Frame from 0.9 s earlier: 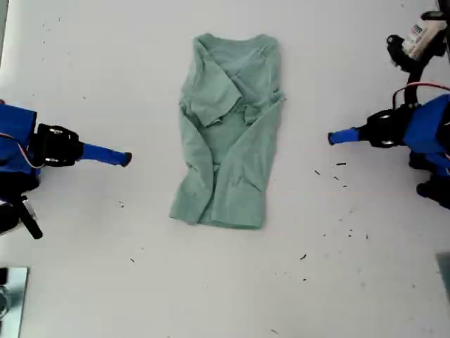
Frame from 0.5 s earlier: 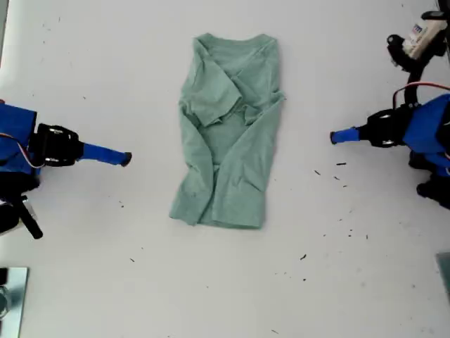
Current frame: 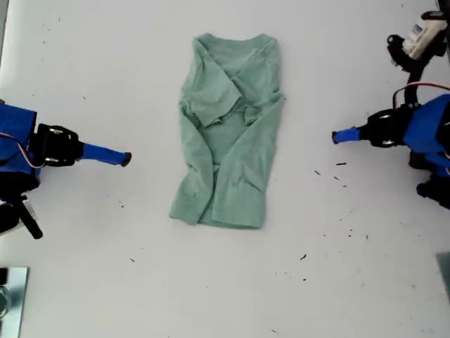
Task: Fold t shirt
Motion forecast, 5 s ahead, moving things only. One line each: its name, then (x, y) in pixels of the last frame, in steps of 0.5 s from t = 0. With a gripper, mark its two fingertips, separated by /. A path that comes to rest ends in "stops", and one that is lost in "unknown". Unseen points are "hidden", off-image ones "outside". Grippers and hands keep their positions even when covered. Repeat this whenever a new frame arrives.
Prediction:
green t-shirt: (229, 130) (229, 130) (229, 130) (229, 130) (229, 130) (229, 130) (228, 155) (228, 153) (230, 122) (228, 116) (228, 116)
robot's left gripper: (127, 165)/(122, 164) (122, 177)/(122, 177) (112, 179)/(112, 179) (126, 207)/(125, 207) (161, 221)/(141, 211) (182, 209)/(167, 204) (203, 243)/(203, 243) (203, 248)/(203, 248) (206, 64)/(189, 67) (140, 81)/(132, 83) (127, 162)/(124, 162)
robot's right gripper: (344, 134)/(355, 132) (339, 159)/(350, 162) (329, 176)/(331, 176) (279, 192)/(282, 191) (266, 200)/(294, 192) (255, 204)/(272, 198) (254, 221)/(255, 220) (248, 200)/(249, 199) (269, 72)/(301, 72) (362, 62)/(386, 68) (342, 137)/(352, 140)

